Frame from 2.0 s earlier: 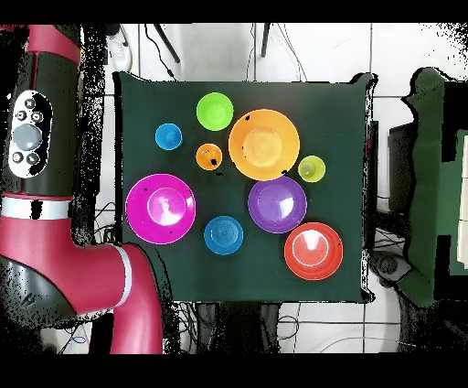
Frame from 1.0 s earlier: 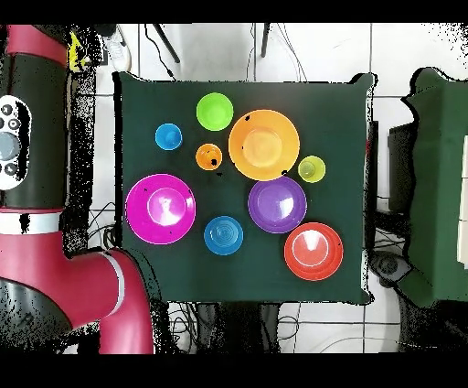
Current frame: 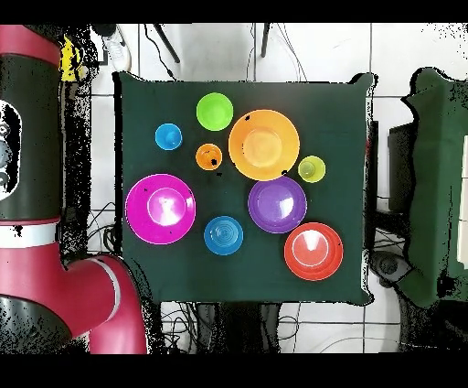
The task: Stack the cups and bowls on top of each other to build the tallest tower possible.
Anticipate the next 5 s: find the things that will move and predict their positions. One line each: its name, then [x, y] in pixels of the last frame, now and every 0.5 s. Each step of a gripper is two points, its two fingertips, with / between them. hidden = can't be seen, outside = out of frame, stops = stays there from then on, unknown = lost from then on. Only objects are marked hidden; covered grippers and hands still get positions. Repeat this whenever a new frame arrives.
yellow cup: [59, 59] [57, 60] [54, 64] [53, 71] [57, 78] [61, 84] [68, 90] [77, 100] [85, 114] [87, 133] [86, 146]
gripper: [50, 44]/[50, 44] [49, 44]/[49, 44] [46, 52]/[46, 52] [41, 60]/[41, 60] [46, 67]/[46, 67] [52, 72]/[52, 72] [62, 80]/[62, 80] [79, 82]/[79, 82] [89, 97]/[89, 97] [89, 117]/[89, 117] [86, 131]/[86, 131]

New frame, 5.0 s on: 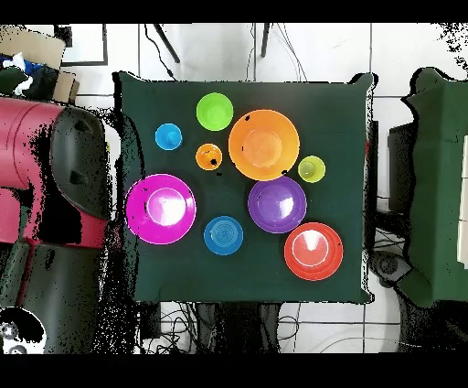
yellow cup: [86, 147] [87, 129] hidden hidden hidden hidden hidden hidden hidden hidden [0, 162]
gripper: [86, 131]/[86, 131] [89, 115]/[89, 115] [81, 75]/[81, 75] [82, 55]/[82, 55] [88, 41]/[88, 41] [75, 47]/[75, 47] [29, 59]/[29, 59] outside outside outside outside

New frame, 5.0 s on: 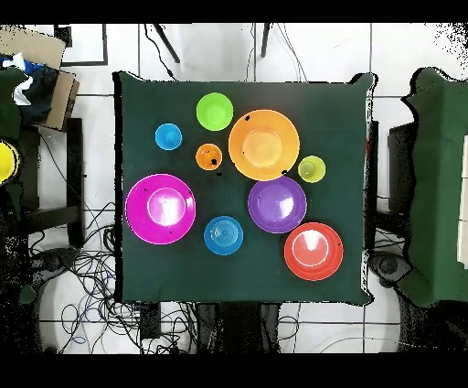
yellow cup: [0, 162] [67, 145] [154, 125] [200, 116] [166, 137] [83, 178] [31, 173] [27, 119] [42, 73] hidden hidden
gripper: outside [47, 136]/[47, 136] [131, 118]/[131, 118] [192, 109]/[192, 109] [158, 121]/[158, 121] [75, 157]/[75, 157] [39, 150]/[39, 150] [17, 102]/[17, 102] [30, 67]/[30, 67] [4, 52]/[4, 52] outside

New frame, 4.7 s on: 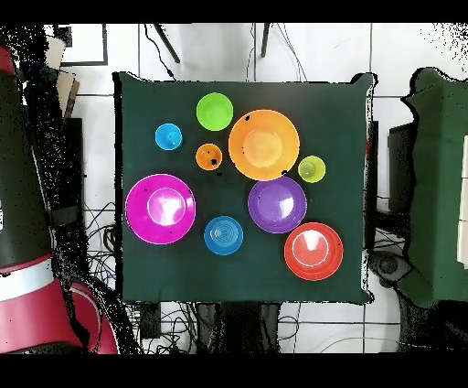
yellow cup: hidden hidden hidden [31, 130] [57, 138] [102, 148] [136, 157] hidden hidden [161, 184] [105, 215]
gripper: outside outside outside [14, 135]/[14, 135] [44, 152]/[44, 152] [71, 156]/[71, 156] [89, 156]/[89, 156] [112, 151]/[112, 151] [128, 151]/[128, 151] [101, 192]/[101, 192] [80, 211]/[80, 211]

